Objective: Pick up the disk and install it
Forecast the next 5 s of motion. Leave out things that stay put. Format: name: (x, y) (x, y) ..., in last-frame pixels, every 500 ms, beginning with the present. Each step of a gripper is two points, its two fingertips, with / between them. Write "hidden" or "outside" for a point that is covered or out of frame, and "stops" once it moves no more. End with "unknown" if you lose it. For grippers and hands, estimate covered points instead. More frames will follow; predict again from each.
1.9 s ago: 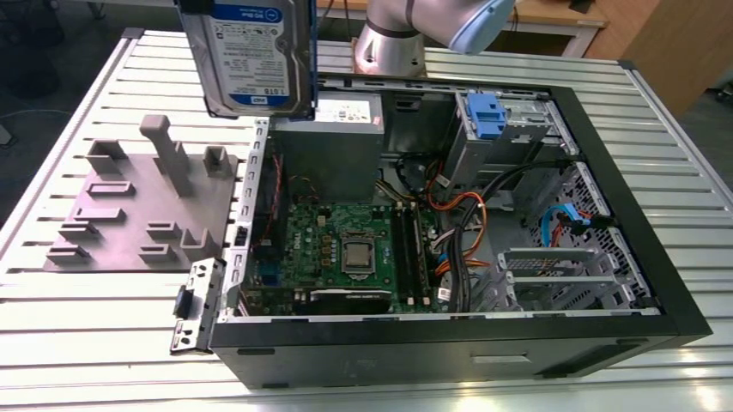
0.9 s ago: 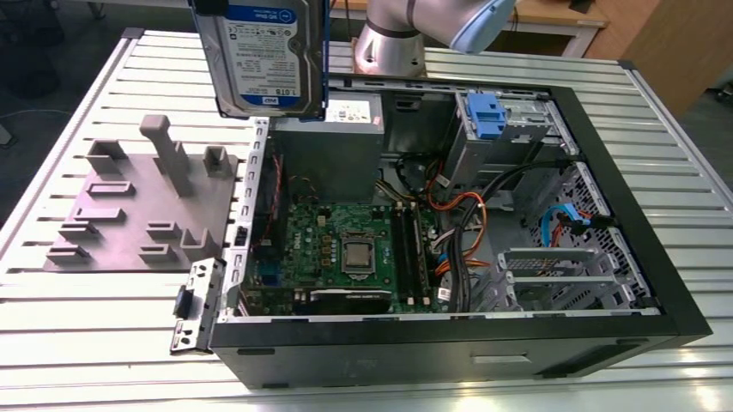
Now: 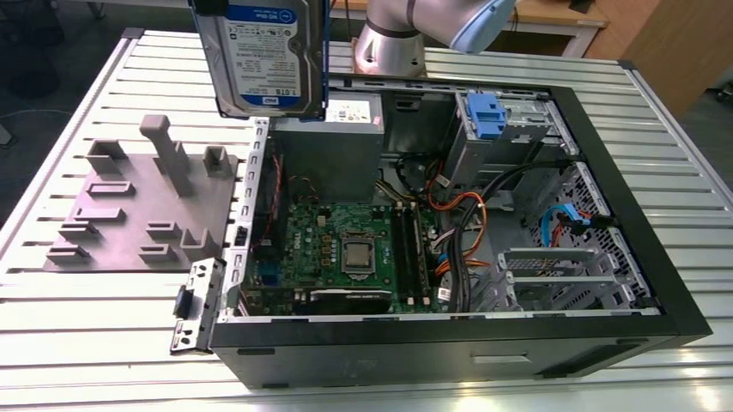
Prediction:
hard disk in blue caddy: (263, 50) (264, 53) (270, 56) (289, 58) (306, 59) (322, 60) (327, 61) (332, 61) (339, 61) (342, 63) (345, 66)
gripper: outside/(213, 11) outside/(211, 15) (225, 1)/(219, 18) (245, 3)/(239, 20) (267, 5)/(262, 22) (281, 6)/(278, 23) (284, 7)/(281, 23) (285, 7)/(282, 23) (296, 8)/(293, 24) (302, 9)/(299, 25) (303, 13)/(301, 30)

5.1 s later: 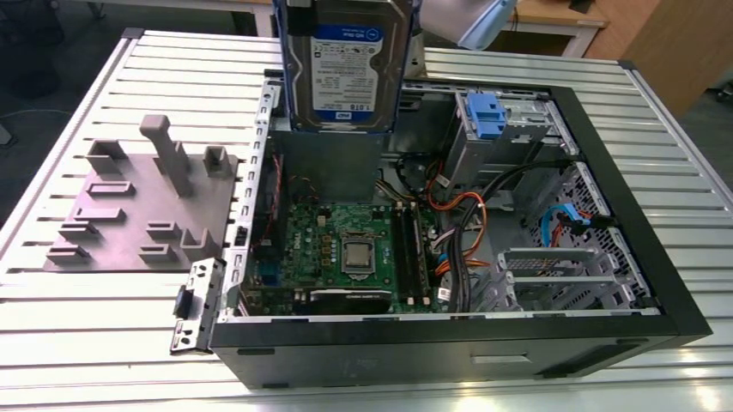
hard disk in blue caddy: (346, 66) (357, 70) (373, 72) (389, 73) (397, 73) (400, 74) stops
gripper: (303, 15)/(301, 31) (316, 19)/(315, 36) (334, 22)/(333, 39) (350, 25)/(350, 42) (357, 26)/(358, 43) (360, 28)/(360, 45) stops

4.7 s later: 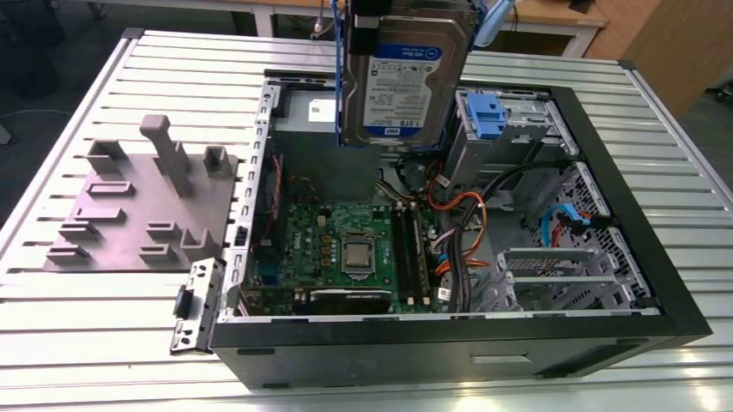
hard disk in blue caddy: (402, 79) (402, 80) (402, 81) (402, 81) (403, 82) (403, 82) (404, 87) (404, 91) (405, 95) (405, 100) (412, 103)
gripper: (360, 33)/(360, 50) (360, 33)/(360, 51) (360, 34)/(360, 52) (360, 35)/(361, 53) (360, 36)/(361, 54) (360, 36)/(361, 54) (360, 36)/(361, 54) (360, 39)/(361, 58) (361, 47)/(361, 66) (361, 55)/(362, 75) (367, 57)/(368, 78)

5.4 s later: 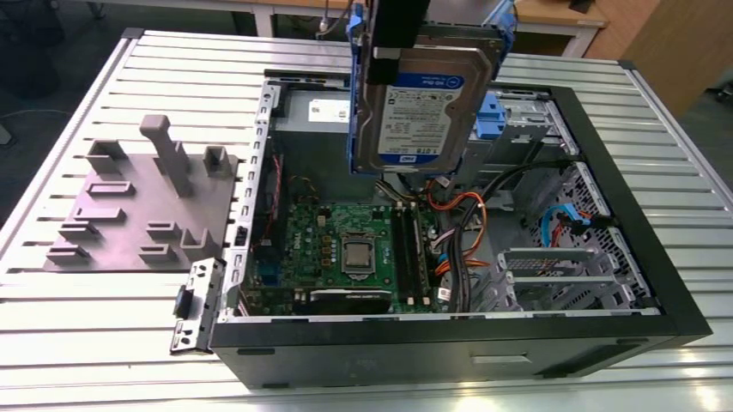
hard disk in blue caddy: (420, 104) (426, 105) (426, 105) (426, 106) (427, 110) (429, 116) (432, 122) (439, 125) (449, 125) (456, 126) (458, 126)
gripper: (377, 59)/(379, 79) (381, 59)/(383, 80) (381, 59)/(383, 80) (381, 59)/(383, 80) (381, 63)/(383, 84) (382, 70)/(384, 92) (383, 77)/(386, 100) (393, 80)/(396, 102) (407, 81)/(410, 103) (412, 81)/(416, 104) (413, 81)/(417, 104)

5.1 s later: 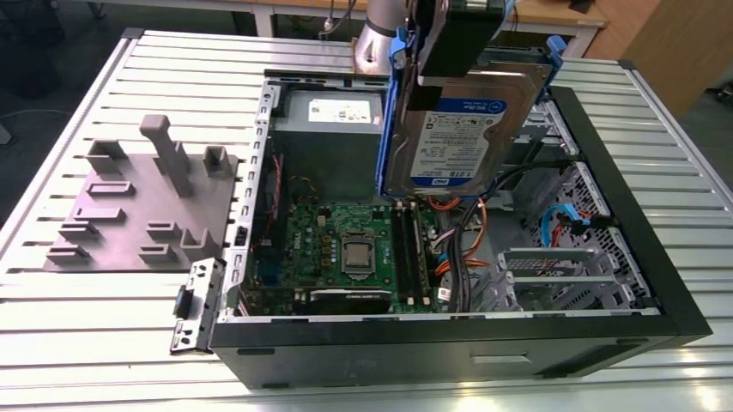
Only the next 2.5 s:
hard disk in blue caddy: (458, 126) (459, 127) (459, 128) (461, 135) (468, 143) (482, 148)
gripper: (413, 81)/(417, 104) (413, 81)/(417, 104) (414, 83)/(418, 106) (415, 91)/(419, 114) (420, 99)/(425, 124) (437, 104)/(443, 129)

